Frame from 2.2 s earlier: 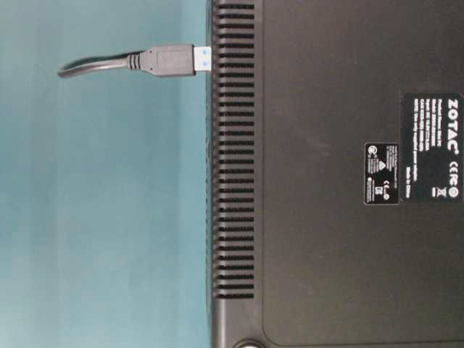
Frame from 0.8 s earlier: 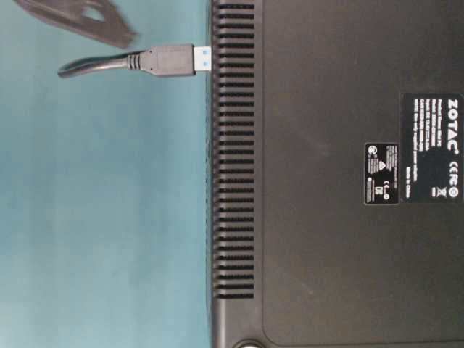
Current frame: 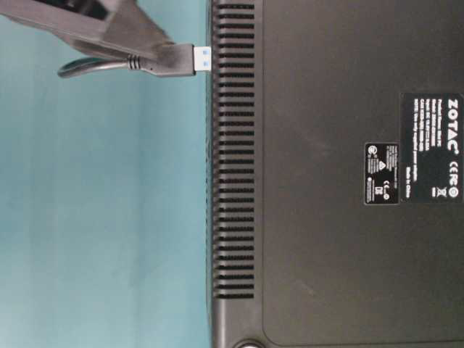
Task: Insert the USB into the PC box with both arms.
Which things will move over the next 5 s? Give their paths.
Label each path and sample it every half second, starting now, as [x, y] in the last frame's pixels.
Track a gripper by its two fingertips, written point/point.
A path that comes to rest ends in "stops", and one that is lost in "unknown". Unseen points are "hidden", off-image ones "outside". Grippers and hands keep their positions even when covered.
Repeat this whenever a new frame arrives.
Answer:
black USB cable plug: [171, 60] [171, 60] [158, 67] [145, 100] [158, 140] [164, 155] [165, 152] [165, 156] [165, 157] [167, 154] [179, 151]
black robot gripper: [173, 59]/[168, 42] [173, 68]/[170, 56] [159, 78]/[156, 70] [146, 108]/[144, 101] [161, 146]/[158, 140] [168, 160]/[164, 154] [169, 158]/[165, 152] [168, 162]/[165, 155] [169, 163]/[165, 156] [172, 161]/[168, 154] [184, 156]/[180, 150]

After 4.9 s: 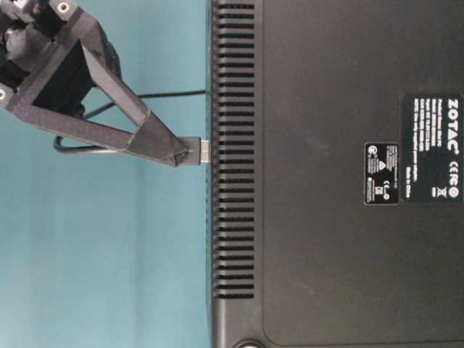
black robot gripper: [184, 156]/[180, 150] [185, 157]/[180, 152] [185, 159]/[181, 153] [186, 160]/[181, 154] [187, 160]/[182, 154] [186, 157]/[182, 152] [184, 154]/[181, 157] [176, 156]/[181, 149] [156, 156]/[162, 151] [137, 161]/[139, 155] [138, 161]/[140, 155]

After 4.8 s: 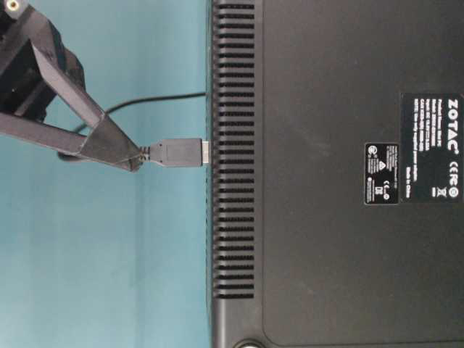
black robot gripper: [138, 162]/[139, 155] [138, 161]/[141, 155] [140, 163]/[142, 157] [142, 163]/[144, 157] [144, 163]/[145, 156] [145, 162]/[146, 156] [145, 161]/[147, 155] [148, 163]/[149, 156] [147, 163]/[149, 156] [149, 158]/[150, 152] [150, 158]/[151, 152]

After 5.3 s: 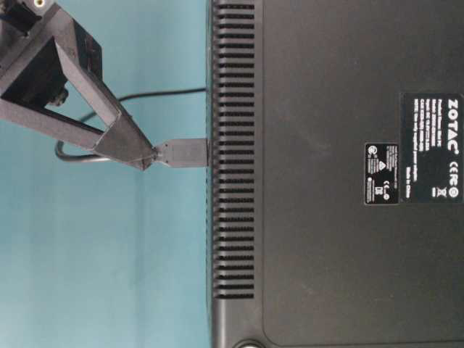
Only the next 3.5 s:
black robot gripper: [150, 162]/[152, 154] [150, 160]/[152, 154] [170, 140]/[177, 133] [143, 119]/[151, 111] [121, 87]/[128, 79] [112, 56]/[120, 48] [99, 30]/[107, 23] [84, 5]/[92, 0]

